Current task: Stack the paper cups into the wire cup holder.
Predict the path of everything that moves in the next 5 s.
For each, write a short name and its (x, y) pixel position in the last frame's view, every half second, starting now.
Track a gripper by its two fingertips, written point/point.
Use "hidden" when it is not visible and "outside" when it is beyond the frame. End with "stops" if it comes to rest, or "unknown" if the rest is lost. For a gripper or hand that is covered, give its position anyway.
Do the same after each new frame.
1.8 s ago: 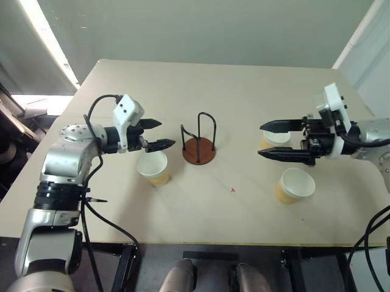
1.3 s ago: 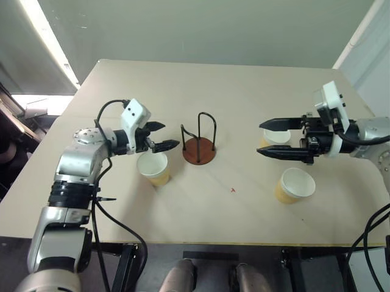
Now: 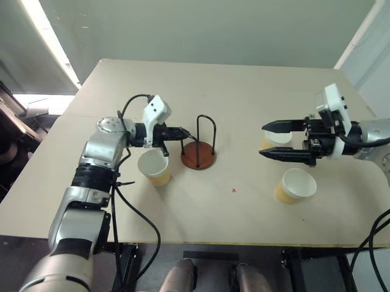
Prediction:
wire cup holder with round wooden base: (198, 145) (223, 161) (236, 179) stops
yellow and white paper cup: (275, 139) (275, 139) (275, 139) (275, 139) (275, 139) (275, 139) (271, 133) (255, 111) (249, 133) (243, 156) (239, 174)
left gripper: (189, 132)/(190, 134) (217, 145)/(217, 147) (232, 158)/(231, 168) (222, 146)/(223, 172) (201, 131)/(204, 157) (184, 119)/(190, 145) (183, 119)/(189, 146) (187, 122)/(190, 150) (187, 124)/(190, 152) (187, 125)/(189, 154) (184, 129)/(186, 158)
right gripper: (261, 128)/(259, 152) (285, 129)/(281, 155) (299, 131)/(294, 157) (289, 132)/(285, 157) (280, 130)/(277, 153) (272, 131)/(270, 151) (269, 136)/(265, 146) (260, 117)/(255, 123) (250, 127)/(251, 142) (241, 137)/(246, 160) (235, 142)/(243, 171)

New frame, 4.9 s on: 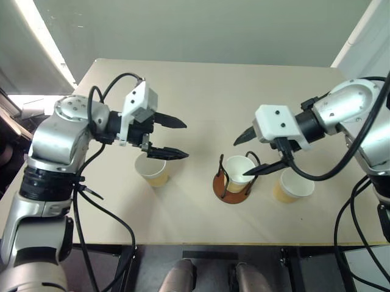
yellow and white paper cup: (154, 168) (151, 169) (151, 169) (150, 169) (149, 169) (185, 144) (225, 131) (232, 147) (237, 158) (242, 169) (241, 169)
left gripper: (187, 127)/(189, 155) (171, 139)/(173, 170) (151, 149)/(151, 182) (150, 164)/(150, 183) (151, 181)/(151, 184) (185, 153)/(187, 157) (222, 139)/(225, 145) (234, 140)/(231, 153) (244, 133)/(236, 157) (255, 127)/(240, 161) (221, 120)/(212, 155)
right gripper: (233, 145)/(243, 175) (243, 129)/(246, 159) (241, 135)/(252, 167) (241, 136)/(253, 169) (243, 136)/(253, 169) (254, 135)/(261, 168) (274, 142)/(278, 176) (286, 141)/(287, 174) (291, 145)/(290, 176) (296, 148)/(293, 179) (292, 166)/(289, 186)

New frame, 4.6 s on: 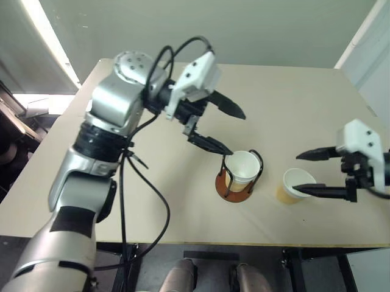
yellow and white paper cup: (295, 186) (292, 181) (288, 176) (275, 159) (253, 142) (244, 155) (238, 165) stops
left gripper: (246, 119)/(233, 154) (215, 121)/(207, 155) (185, 122)/(180, 156) (178, 123)/(175, 156) (177, 124)/(175, 156) (177, 126)/(175, 157) (175, 119)/(178, 149) (167, 109)/(179, 133) (152, 125)/(168, 142) (150, 126)/(166, 144) (150, 127)/(166, 146)
right gripper: (296, 158)/(292, 187) (292, 168)/(288, 186) (288, 177)/(285, 185) (276, 164)/(273, 171) (256, 148)/(254, 156) (245, 148)/(247, 164) (250, 128)/(251, 151) (285, 97)/(272, 114) (306, 114)/(288, 119) (314, 115)/(295, 119) (317, 117)/(297, 121)

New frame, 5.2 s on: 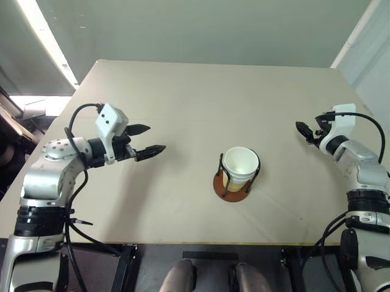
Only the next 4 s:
left gripper: (151, 128)/(166, 147) (152, 131)/(168, 149) (153, 131)/(168, 150) (153, 132)/(168, 151) (153, 134)/(167, 153) (152, 137)/(166, 156) stops
right gripper: (315, 117)/(296, 122) (314, 117)/(294, 121) (313, 117)/(293, 121) (312, 117)/(292, 121) (310, 118)/(290, 121) (307, 119)/(287, 123) stops

